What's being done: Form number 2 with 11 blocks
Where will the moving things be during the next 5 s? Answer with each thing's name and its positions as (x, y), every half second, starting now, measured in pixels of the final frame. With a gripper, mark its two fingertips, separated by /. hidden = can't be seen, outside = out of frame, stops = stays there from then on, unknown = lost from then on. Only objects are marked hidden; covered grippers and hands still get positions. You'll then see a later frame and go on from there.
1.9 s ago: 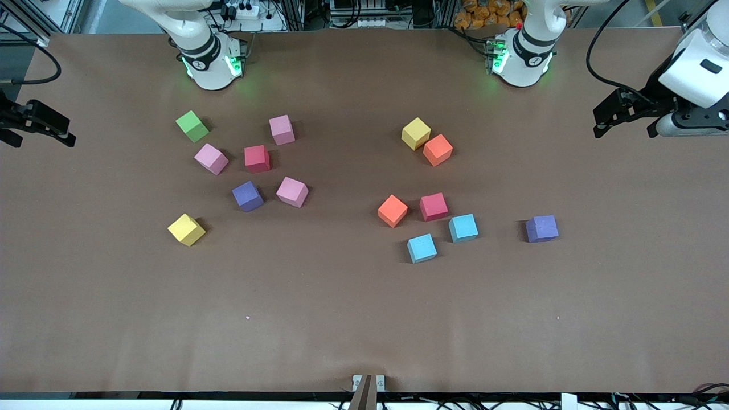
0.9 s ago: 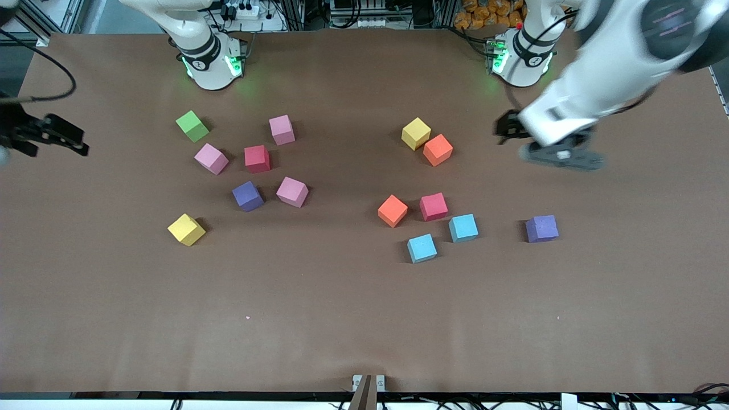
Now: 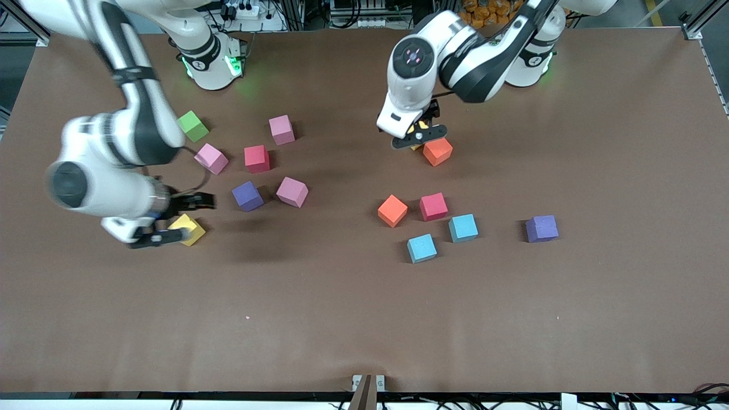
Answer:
yellow block: (416, 133) (416, 133) (416, 135) (416, 137) hidden hidden (355, 124) stops
purple block: (247, 196) (247, 196) (247, 196) (247, 196) (247, 196) (247, 196) (249, 197) (251, 196) (253, 195) (255, 195) (266, 191)
robot's left gripper: (391, 131)/(424, 122) (395, 139)/(421, 124) (404, 136)/(425, 118) (405, 140)/(425, 121) (406, 141)/(420, 128) (381, 128)/(398, 121) (347, 121)/(364, 120) (346, 124)/(363, 125) (341, 122)/(368, 121) (349, 124)/(379, 120) (392, 154)/(421, 142)
robot's right gripper: (176, 211)/(209, 205) (223, 208)/(253, 198) (226, 202)/(253, 189) (221, 201)/(248, 188) (224, 202)/(251, 191) (225, 202)/(253, 192) (226, 204)/(254, 193) (232, 200)/(260, 190) (239, 198)/(265, 186) (240, 198)/(263, 187) (254, 197)/(268, 187)

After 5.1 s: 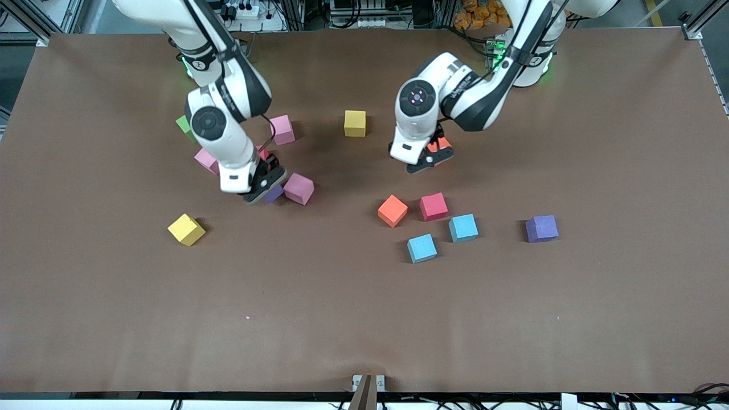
purple block: (270, 189) (294, 149) (321, 119) (327, 119) (331, 120) stops
orange block: (437, 149) hidden (437, 151) (437, 152) (437, 153) (430, 151) (415, 143) (402, 136) (394, 132) (386, 129) (380, 126)
robot's left gripper: (401, 155)/(429, 143) (421, 153)/(447, 139) (427, 154)/(453, 140) (427, 156)/(450, 140) (425, 157)/(447, 142) (424, 153)/(437, 141) (407, 149)/(412, 133) (395, 143)/(397, 127) (383, 138)/(382, 122) (383, 136)/(381, 120) (377, 134)/(375, 118)
robot's right gripper: (259, 193)/(273, 182) (289, 154)/(298, 139) (320, 123)/(322, 108) (325, 125)/(327, 110) (330, 128)/(331, 114) (332, 127)/(333, 113) (333, 130)/(334, 116) (334, 132)/(335, 114) (332, 129)/(335, 105) (303, 143)/(313, 118) (276, 184)/(294, 161)

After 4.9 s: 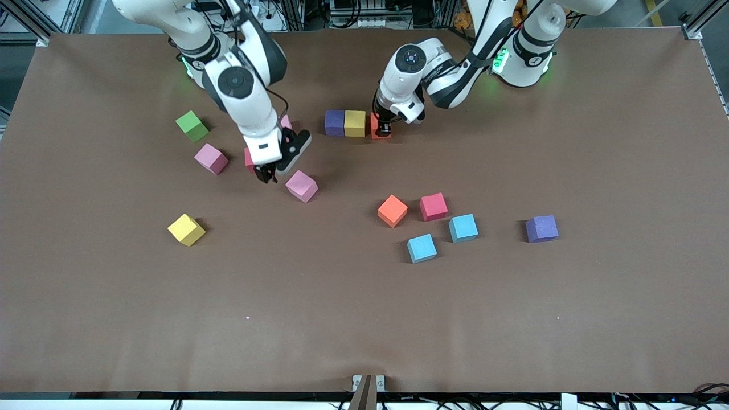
pink block: (301, 186) (304, 189) (307, 191) (308, 194) (308, 194) (308, 194) (322, 184) (342, 168) (354, 158) (362, 153) (369, 148)
robot's left gripper: (378, 134)/(376, 118) (370, 132)/(369, 116) (369, 131)/(369, 115) (364, 135)/(371, 112) (365, 143)/(375, 119) (374, 164)/(389, 142) (378, 203)/(399, 183) (384, 229)/(408, 212) (380, 226)/(405, 209) (384, 226)/(404, 204) (382, 221)/(401, 198)
robot's right gripper: (275, 181)/(293, 157) (285, 198)/(304, 177) (289, 200)/(310, 180) (292, 202)/(313, 181) (296, 199)/(316, 178) (298, 204)/(317, 184) (308, 195)/(322, 185) (332, 171)/(350, 165) (352, 152)/(369, 149) (359, 151)/(375, 149) (364, 150)/(380, 149)

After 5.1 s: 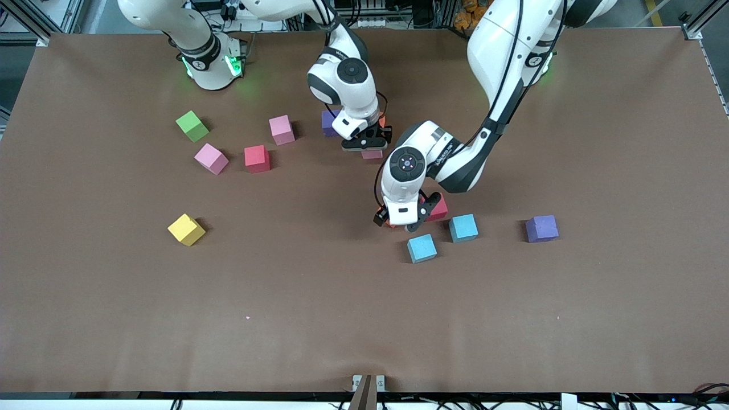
orange block: (392, 211) (392, 212) hidden hidden hidden hidden hidden hidden hidden (369, 163) (370, 162)
robot's left gripper: (383, 220)/(401, 197) (384, 218)/(402, 196) (386, 215)/(400, 199) (386, 216)/(398, 202) (386, 218)/(399, 205) (385, 217)/(398, 203) (375, 204)/(389, 191) (366, 185)/(382, 176) (362, 171)/(378, 163) (359, 163)/(376, 157) (360, 161)/(377, 157)
robot's right gripper: (364, 149)/(380, 149) (362, 148)/(379, 147) (361, 146)/(378, 147) (362, 144)/(379, 145) (357, 141)/(381, 142) (357, 138)/(385, 139) (334, 144)/(364, 146) (284, 158)/(315, 157) (246, 168)/(276, 164) (230, 170)/(260, 164) (232, 169)/(261, 163)

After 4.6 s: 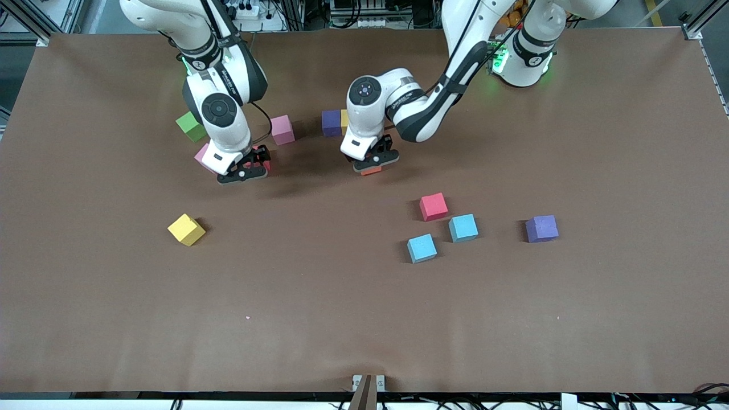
pink block: (281, 130) hidden hidden hidden hidden (281, 130) hidden hidden hidden (296, 140) (303, 149)
robot's left gripper: (359, 162)/(376, 157) (360, 161)/(378, 157) (361, 158)/(378, 155) (363, 160)/(380, 157) (359, 161)/(382, 157) (354, 167)/(383, 161) (381, 190)/(411, 181) (421, 217)/(452, 209) (424, 218)/(454, 211) (420, 215)/(449, 208) (423, 214)/(444, 209)
robot's right gripper: (230, 170)/(260, 164) (233, 169)/(262, 163) (240, 161)/(269, 153) (273, 140)/(299, 129) (269, 131)/(295, 121) (268, 128)/(294, 119) (266, 132)/(292, 124) (271, 132)/(287, 127) (275, 135)/(291, 128) (284, 139)/(298, 131) (293, 150)/(304, 139)

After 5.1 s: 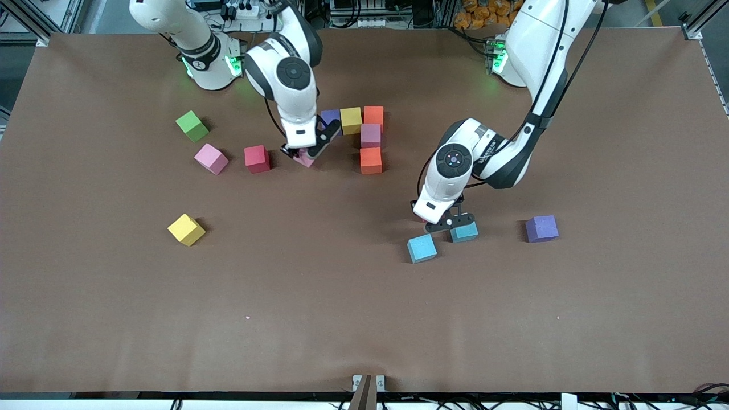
pink block: (306, 153) (321, 161) (332, 159) (342, 157) (347, 159) stops
crimson block: hidden (420, 220) (413, 218) (407, 216) (410, 218) (412, 219) (413, 222) (413, 222) (412, 220) (397, 208) (368, 191)
robot's left gripper: (423, 214)/(442, 210) (414, 225)/(431, 218) (403, 226)/(417, 214) (406, 225)/(417, 210) (412, 227)/(418, 209) (415, 229)/(420, 210) (419, 232)/(423, 213) (420, 232)/(424, 213) (419, 231)/(423, 212) (402, 220)/(405, 201) (367, 195)/(366, 176)
robot's right gripper: (296, 155)/(306, 143) (314, 164)/(321, 151) (326, 167)/(329, 153) (340, 163)/(341, 149) (346, 165)/(346, 151) (346, 166)/(347, 152) (346, 169)/(348, 147) (347, 169)/(349, 145) (343, 164)/(346, 138) (286, 188)/(299, 161) (210, 205)/(235, 183)

